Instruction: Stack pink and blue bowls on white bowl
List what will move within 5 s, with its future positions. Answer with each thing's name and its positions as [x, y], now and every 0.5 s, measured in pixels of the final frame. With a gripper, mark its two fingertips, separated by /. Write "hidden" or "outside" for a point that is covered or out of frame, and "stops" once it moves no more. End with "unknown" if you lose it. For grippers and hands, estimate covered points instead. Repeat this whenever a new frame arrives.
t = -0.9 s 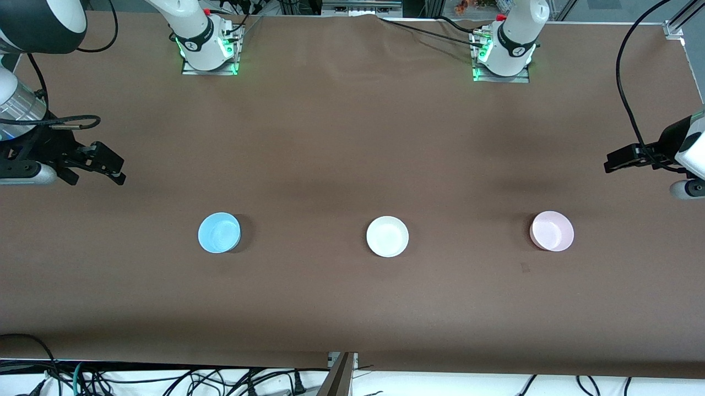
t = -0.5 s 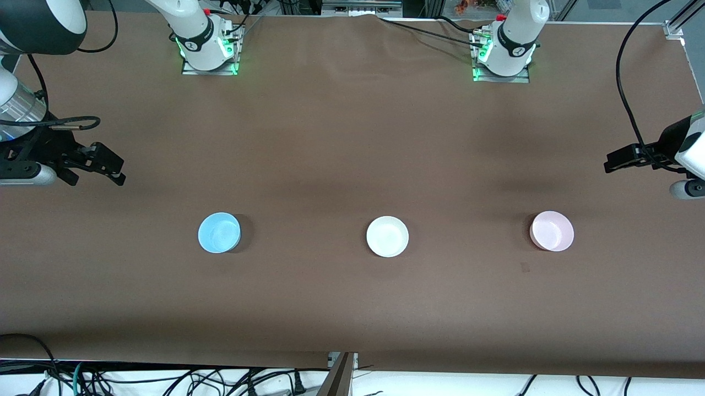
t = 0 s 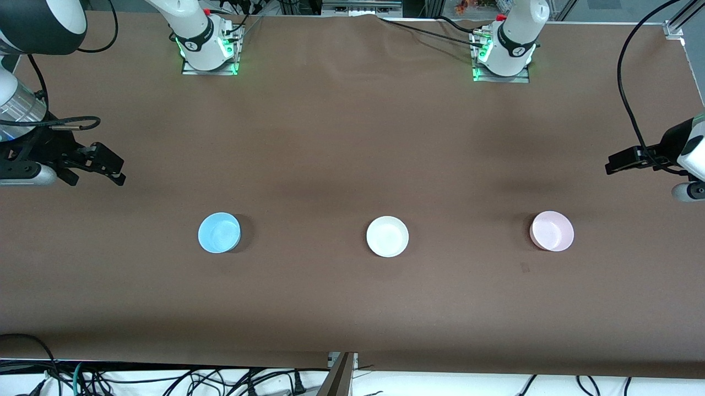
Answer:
pink bowl: [552, 231] [552, 231] [552, 231] [552, 231] [552, 231] [548, 230] [486, 233] [423, 236] [393, 232] [383, 228] [383, 227]
robot's left gripper: [608, 170]/[650, 166] [605, 203]/[642, 196] [574, 234]/[602, 231] [559, 230]/[583, 228] [559, 229]/[571, 228] [564, 229]/[565, 229] [517, 239]/[518, 238] [437, 229]/[437, 228] [404, 226]/[405, 225] [397, 222]/[397, 221] [398, 222]/[399, 222]
robot's right gripper: [78, 182]/[121, 182] [78, 182]/[121, 182] [79, 183]/[121, 183] [78, 183]/[121, 183] [79, 183]/[121, 184] [77, 184]/[120, 185] [92, 189]/[133, 190] [124, 193]/[161, 193] [165, 232]/[196, 231] [186, 240]/[211, 239] [201, 239]/[207, 239]

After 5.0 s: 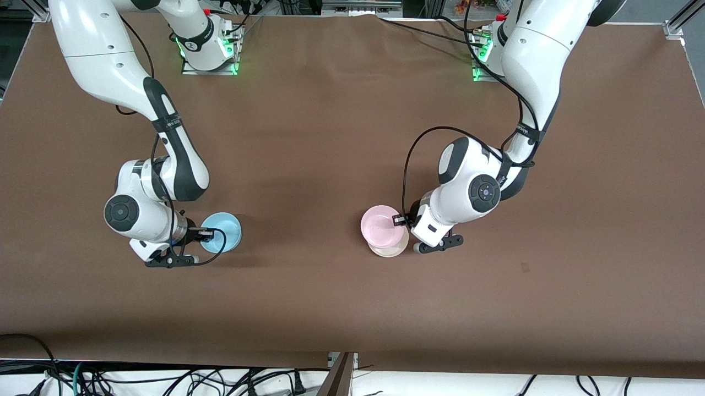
blue bowl: [219, 232] [235, 238] [251, 240] [252, 243] [256, 242] [320, 232] [362, 229] [388, 230] stops
robot's left gripper: [398, 222]/[399, 222] [401, 223]/[402, 223] [405, 225]/[406, 225] [407, 229]/[407, 229] [400, 234]/[417, 230] [467, 233]/[496, 223] [569, 184]/[607, 179] [577, 178]/[617, 173] [581, 179]/[622, 174] stops
robot's right gripper: [200, 239]/[208, 239] [217, 238]/[218, 238] [233, 242]/[234, 242] [232, 244]/[233, 244] [235, 243]/[236, 243] [290, 229]/[291, 229] [368, 226]/[369, 227] [376, 225]/[377, 226] stops

